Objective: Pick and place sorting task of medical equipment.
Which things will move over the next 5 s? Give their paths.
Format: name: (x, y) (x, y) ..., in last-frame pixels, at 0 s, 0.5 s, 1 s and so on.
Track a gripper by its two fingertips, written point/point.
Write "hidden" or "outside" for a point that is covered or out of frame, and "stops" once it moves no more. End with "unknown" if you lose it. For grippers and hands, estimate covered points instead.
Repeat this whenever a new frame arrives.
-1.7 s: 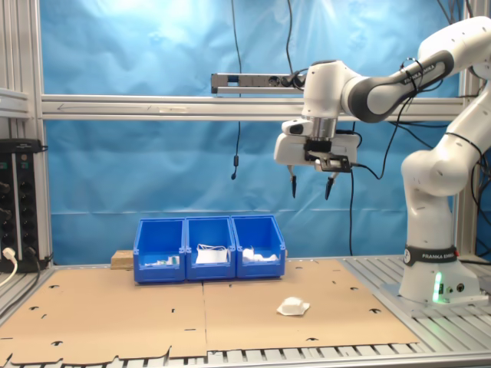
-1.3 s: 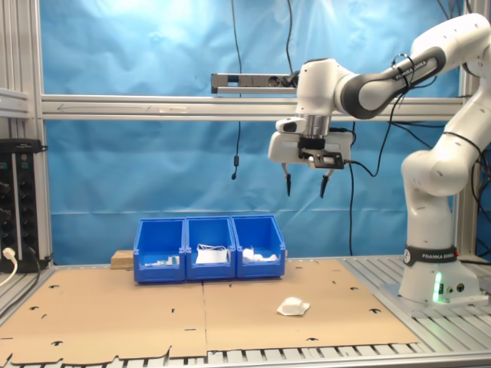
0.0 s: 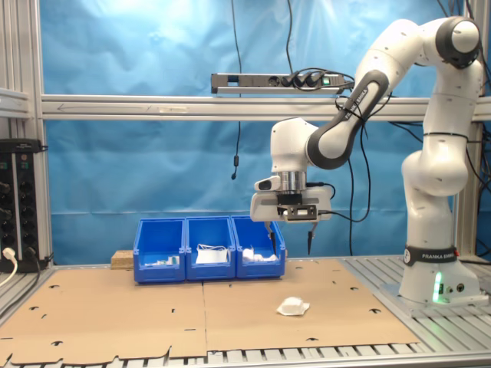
gripper: (276, 254)/(308, 253) (276, 268)/(307, 268) (278, 284)/(308, 287) (278, 294)/(308, 297) (277, 299)/(308, 302) (281, 304)/(311, 307) stops

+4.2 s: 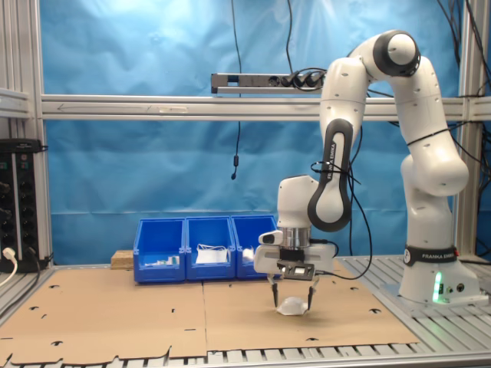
white wrapped gauze roll: (292, 307) (292, 307) (292, 307) (292, 307) (292, 307) (292, 307) (293, 307) (293, 306) (291, 303) (286, 294) (282, 268)
gripper: (278, 306)/(308, 309) (278, 306)/(309, 309) (278, 306)/(309, 309) (278, 306)/(309, 309) (278, 306)/(309, 309) (278, 306)/(309, 309) (278, 306)/(309, 309) (286, 307)/(301, 308) (290, 306)/(293, 307) (283, 296)/(287, 297) (281, 271)/(284, 271)

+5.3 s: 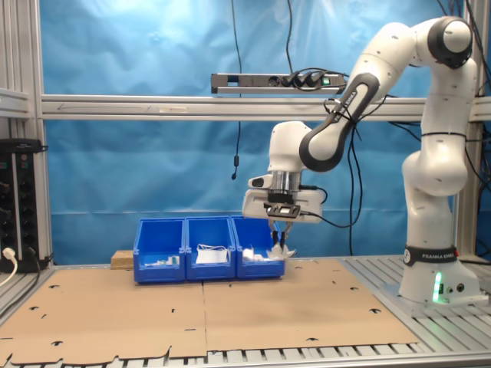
white wrapped gauze roll: (280, 252) (262, 215) (265, 202) (263, 205) (261, 208) (260, 208) (261, 208) (263, 230) (266, 249) stops
gripper: (276, 252)/(279, 252) (258, 216)/(261, 217) (261, 201)/(264, 202) (261, 205)/(263, 206) (257, 207)/(260, 208) (257, 207)/(259, 208) (258, 207)/(260, 208) (256, 206)/(263, 208) (247, 202)/(267, 207) (250, 183)/(275, 187) (268, 178)/(298, 180)

